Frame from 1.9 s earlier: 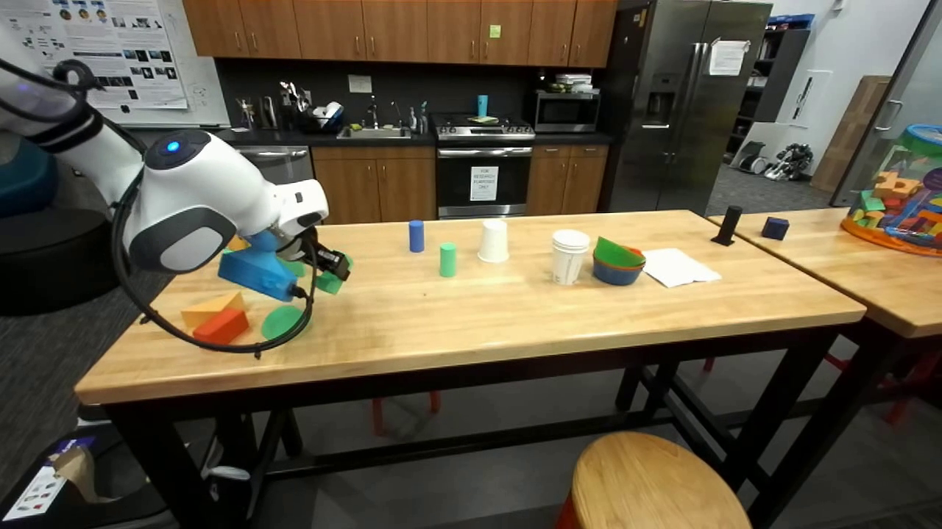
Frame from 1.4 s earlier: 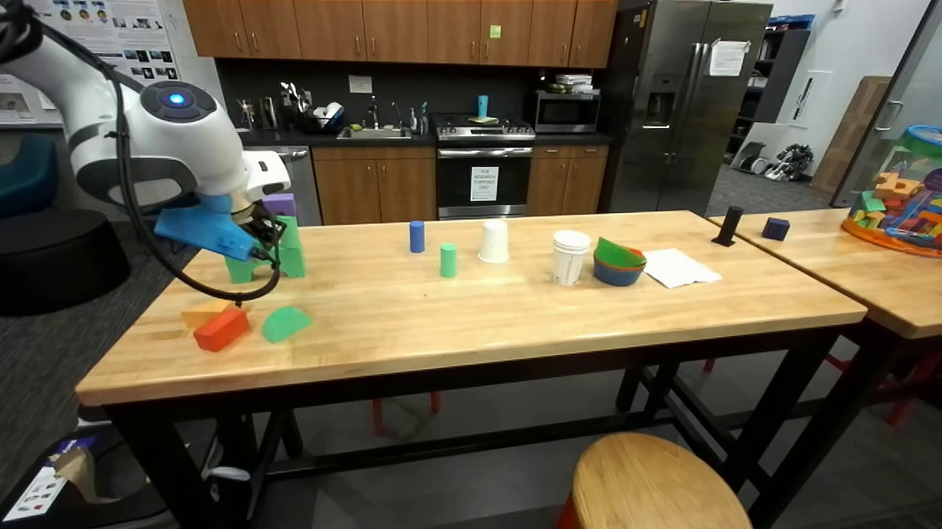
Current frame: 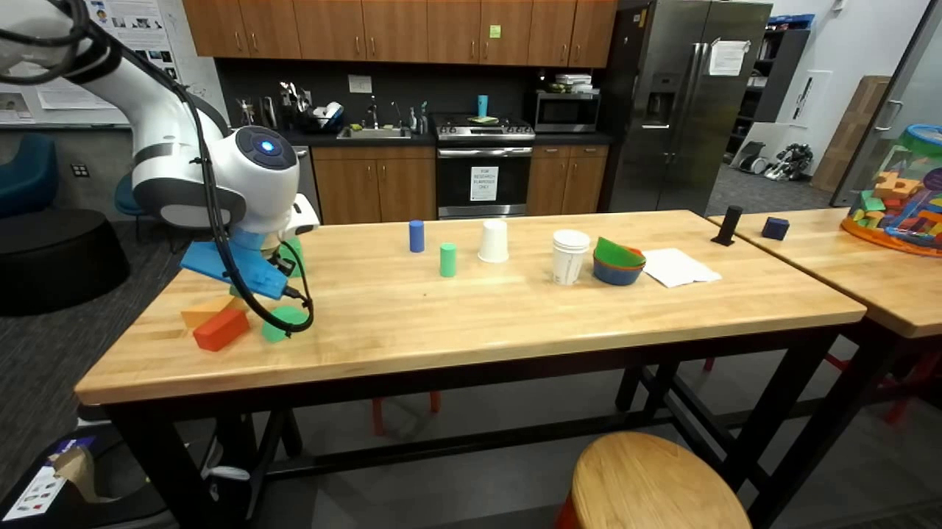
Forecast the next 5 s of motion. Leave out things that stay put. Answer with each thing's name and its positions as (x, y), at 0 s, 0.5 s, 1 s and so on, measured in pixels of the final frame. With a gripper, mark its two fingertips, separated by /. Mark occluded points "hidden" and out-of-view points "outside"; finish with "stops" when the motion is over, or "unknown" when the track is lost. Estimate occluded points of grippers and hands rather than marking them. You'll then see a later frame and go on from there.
green arch block: hidden hidden (203, 273) (206, 274) (222, 281) (224, 284) (233, 286) (242, 287) (250, 280) (258, 273) (264, 271)
gripper: (260, 284)/(241, 277) (255, 285)/(235, 277) (215, 278)/(196, 266) (216, 277)/(198, 264) (236, 286)/(219, 272) (235, 288)/(218, 274) (242, 305)/(227, 291) (250, 293)/(234, 280) (261, 284)/(246, 270) (272, 273)/(258, 260) (272, 273)/(258, 259)

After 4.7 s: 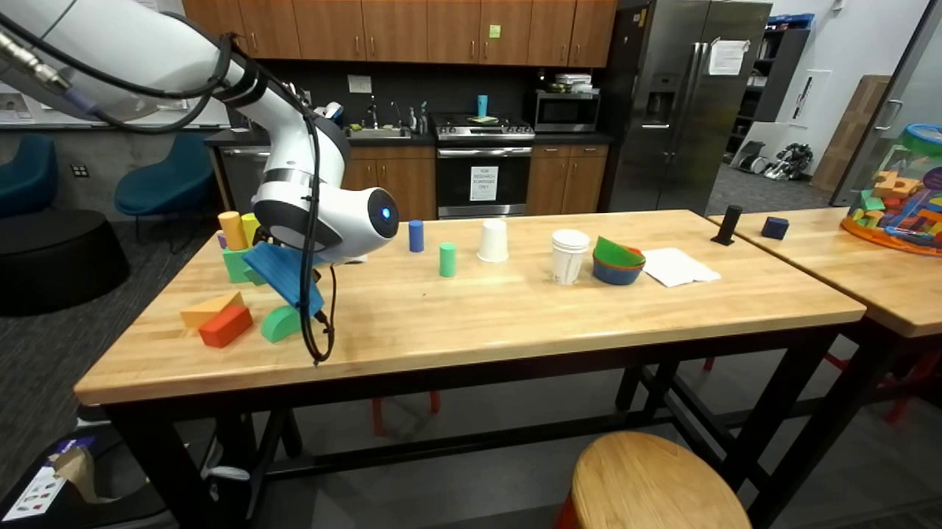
green arch block: (261, 270) (266, 271) (271, 272) (275, 269) (280, 267) (281, 266) (281, 266) (272, 277) (265, 287) stops
gripper: (272, 273)/(257, 259) (273, 271)/(259, 257) (282, 276)/(269, 262) (290, 277)/(277, 264) (296, 268)/(282, 254) stops

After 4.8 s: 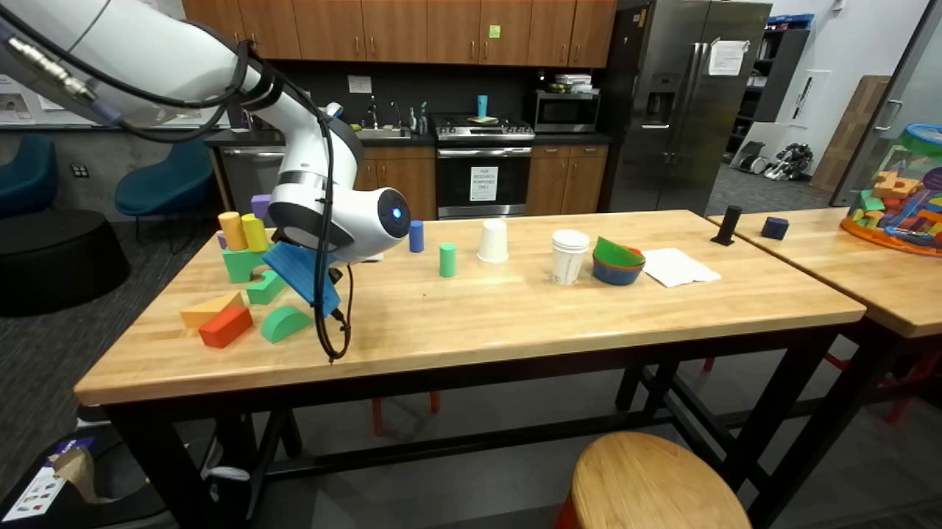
gripper: (299, 274)/(277, 253) (303, 279)/(275, 252) (327, 295)/(287, 274) (334, 293)/(287, 282) (308, 284)/(252, 274) (305, 285)/(248, 276) (313, 304)/(250, 305) (286, 302)/(213, 302) (262, 290)/(189, 289) (253, 278)/(181, 281) (249, 274)/(178, 278)

